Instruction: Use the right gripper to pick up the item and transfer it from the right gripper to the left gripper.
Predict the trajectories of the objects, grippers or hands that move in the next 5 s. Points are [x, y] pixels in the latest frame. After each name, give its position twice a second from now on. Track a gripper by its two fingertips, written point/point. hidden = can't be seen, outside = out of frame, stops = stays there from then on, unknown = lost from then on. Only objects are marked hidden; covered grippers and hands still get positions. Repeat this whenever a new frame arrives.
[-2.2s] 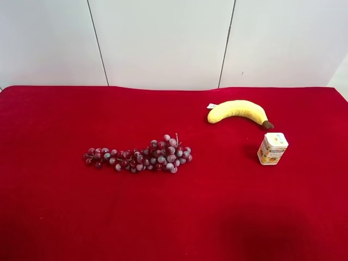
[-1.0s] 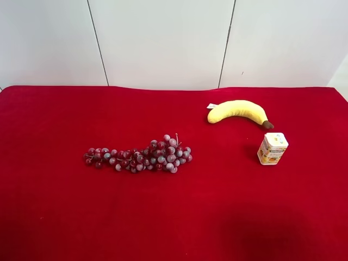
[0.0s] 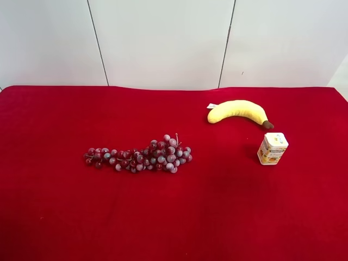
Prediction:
white and yellow gum box: [272, 148] [272, 148] [272, 148] [272, 148] [272, 148] [273, 148] [274, 140] [264, 120] [236, 119] [208, 123] [181, 127]
right gripper: outside [306, 121]/[347, 124] [279, 130]/[323, 132] [259, 141]/[302, 141] [254, 148]/[296, 147] [263, 149]/[287, 146] [266, 140]/[288, 136] [257, 120]/[276, 115] [230, 120]/[244, 110] [204, 126]/[214, 113] [179, 132]/[187, 116]

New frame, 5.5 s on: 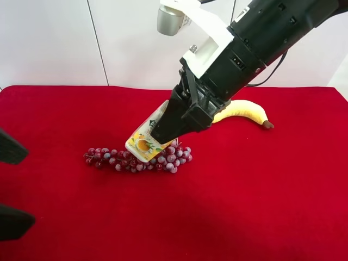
white and yellow gum box: [155, 131] [136, 147] [117, 155] [103, 148] [98, 143] stops
left gripper: [24, 156]/[33, 222] [53, 157]/[60, 223] [72, 156]/[81, 219] [81, 145]/[98, 210] [82, 143]/[102, 186] [82, 143]/[102, 179] stops
right gripper: [156, 138]/[160, 120] [140, 157]/[141, 131] [123, 166]/[121, 136] [108, 159]/[107, 128] [101, 157]/[100, 125] [119, 159]/[121, 116] [145, 162]/[149, 104] [170, 165]/[177, 92] [281, 182]/[288, 107] [320, 207]/[329, 141] [334, 235]/[347, 181]

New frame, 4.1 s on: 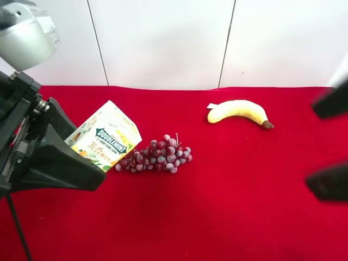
white and yellow gum box: [98, 142] [98, 142] [98, 141] [99, 137] [93, 128] [87, 119] [79, 111] [63, 108] [66, 119] [71, 128] [72, 130]
left gripper: [82, 142]/[103, 178] [82, 142]/[103, 178] [82, 142]/[103, 177] [82, 138]/[104, 171] [77, 133]/[97, 157] [72, 129]/[90, 144] [65, 123]/[82, 131] [55, 117]/[69, 125] [58, 126]/[72, 134] [59, 132]/[77, 140] [48, 126]/[80, 135]
right gripper: [308, 186]/[315, 110] [323, 214]/[333, 150] [336, 236]/[347, 183] [336, 231]/[347, 179] outside outside outside outside outside outside outside

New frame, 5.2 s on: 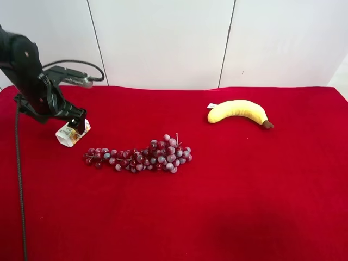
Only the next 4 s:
left gripper: [42, 122]/[82, 133] [11, 100]/[59, 111] outside outside outside outside outside outside outside

